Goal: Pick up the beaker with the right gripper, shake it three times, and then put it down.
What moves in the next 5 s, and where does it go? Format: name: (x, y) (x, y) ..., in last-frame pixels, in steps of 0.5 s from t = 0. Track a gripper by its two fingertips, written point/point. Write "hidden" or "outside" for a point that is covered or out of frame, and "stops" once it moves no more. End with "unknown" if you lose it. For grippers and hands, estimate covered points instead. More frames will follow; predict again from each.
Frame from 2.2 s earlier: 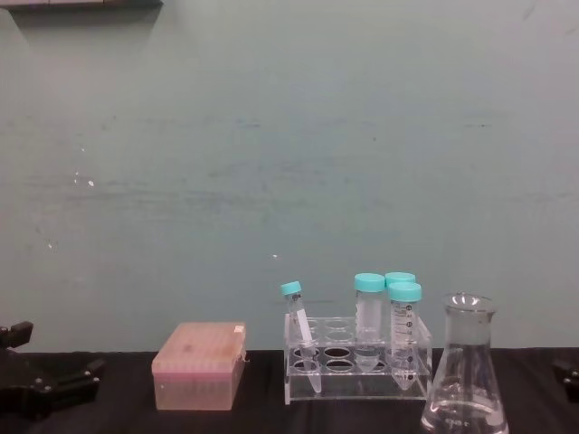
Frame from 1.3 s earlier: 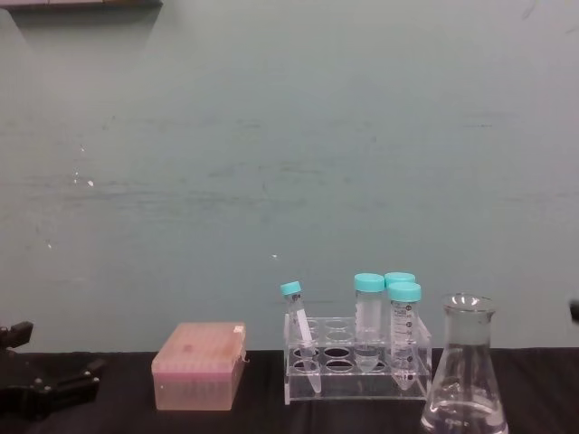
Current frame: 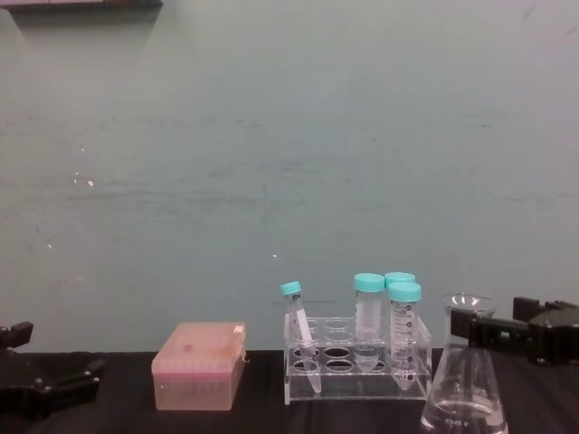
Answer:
clear glass conical flask: (466, 373) (466, 373) (466, 373) (466, 373) (466, 373) (468, 373) (470, 373) (469, 370) (461, 366) (452, 366) (437, 358)
robot's right gripper: (453, 338)/(513, 323) (438, 375)/(500, 357) (422, 369)/(485, 352) (413, 366)/(476, 351) (412, 366)/(476, 350) (425, 362)/(463, 353) (429, 361)/(460, 354) (432, 333)/(462, 326) (431, 306)/(461, 301) (438, 299)/(468, 303) (453, 278)/(475, 302)

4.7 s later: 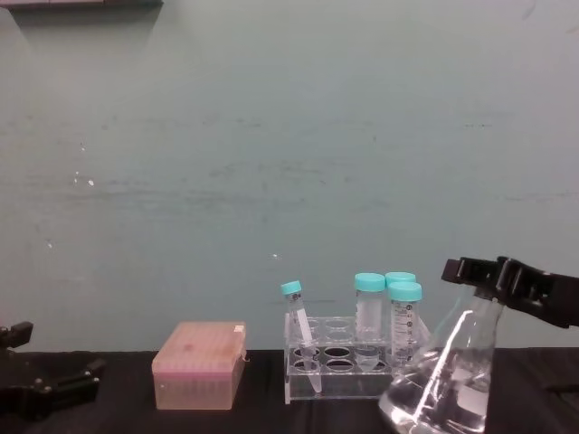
clear glass conical flask: (448, 366) (451, 350) (497, 327) (524, 314) (523, 314) (523, 314) (508, 343) (506, 344) (506, 343) (497, 343) (484, 339)
robot's right gripper: (445, 286)/(473, 299) (455, 272)/(474, 299) (450, 274)/(478, 281) (479, 266)/(503, 238) (483, 285)/(502, 251) (473, 258)/(500, 241) (470, 276)/(498, 269) (469, 279)/(497, 272) (469, 277)/(498, 271) (469, 277)/(497, 271) (492, 254)/(516, 272)

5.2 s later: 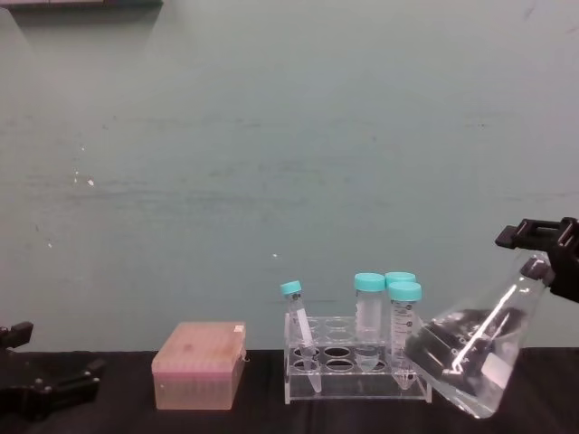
clear glass conical flask: (479, 337) (478, 330) (510, 321) (531, 319) (537, 323) (531, 329) (503, 341) (493, 349) (494, 349) (491, 347) (475, 343)
robot's right gripper: (499, 252)/(520, 276) (496, 248)/(513, 278) (479, 244)/(508, 244) (489, 268)/(513, 241) (495, 285)/(515, 253) (477, 275)/(502, 253) (451, 280)/(478, 270) (454, 285)/(480, 276) (454, 285)/(480, 276) (454, 284)/(480, 275) (475, 256)/(500, 269)

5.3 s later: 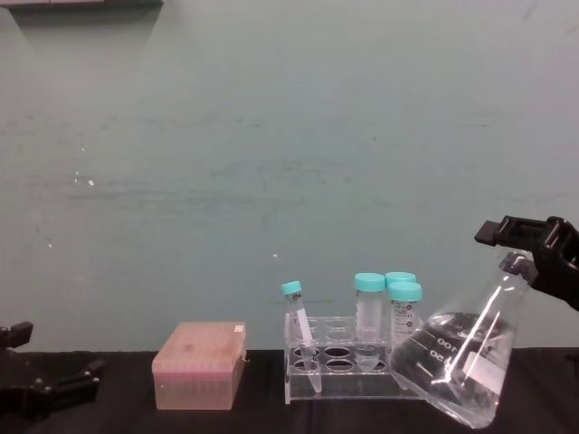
clear glass conical flask: (465, 341) (481, 340) (519, 342) (559, 320) (563, 308) (547, 303) (532, 318) (522, 331) (520, 331) (521, 341) (513, 352)
robot's right gripper: (479, 248)/(499, 272) (476, 238)/(490, 269) (469, 263)/(493, 266) (505, 290)/(521, 257) (513, 294)/(525, 256) (496, 237)/(520, 223) (496, 252)/(521, 246) (482, 266)/(507, 260) (484, 263)/(509, 257) (490, 273)/(515, 267) (478, 288)/(503, 282)

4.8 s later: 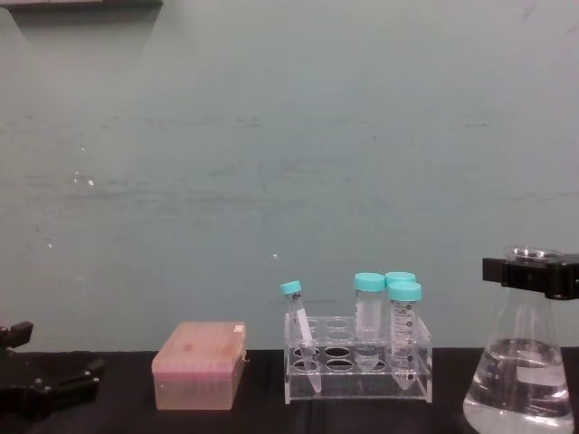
clear glass conical flask: (522, 348) (499, 357) (491, 362) (482, 368) (478, 371) (477, 372) (478, 373) (476, 374) (473, 375) stops
robot's right gripper: (486, 283)/(512, 278) (465, 293)/(491, 287) (452, 307)/(478, 300) (448, 317)/(473, 310) (444, 315)/(470, 308) (442, 319)/(467, 312) (443, 323)/(469, 316) (442, 324)/(467, 316) (438, 325)/(463, 318) (436, 330)/(461, 322) (435, 330)/(461, 323)

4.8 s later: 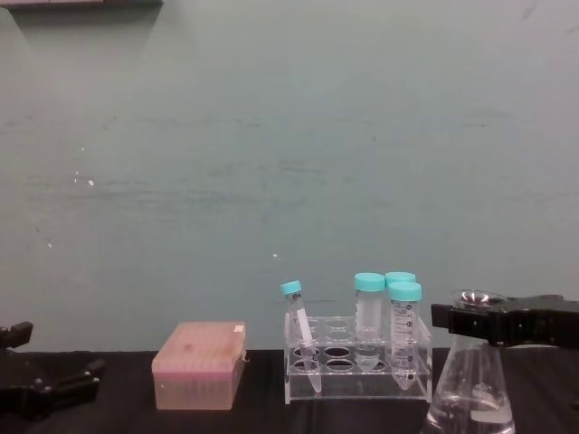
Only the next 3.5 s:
robot's right gripper: (435, 330)/(460, 323) (436, 330)/(461, 323) (424, 333)/(472, 319) (422, 337)/(474, 321) (430, 328)/(483, 314) (493, 229)/(555, 224) (577, 275)/outside (577, 314)/outside

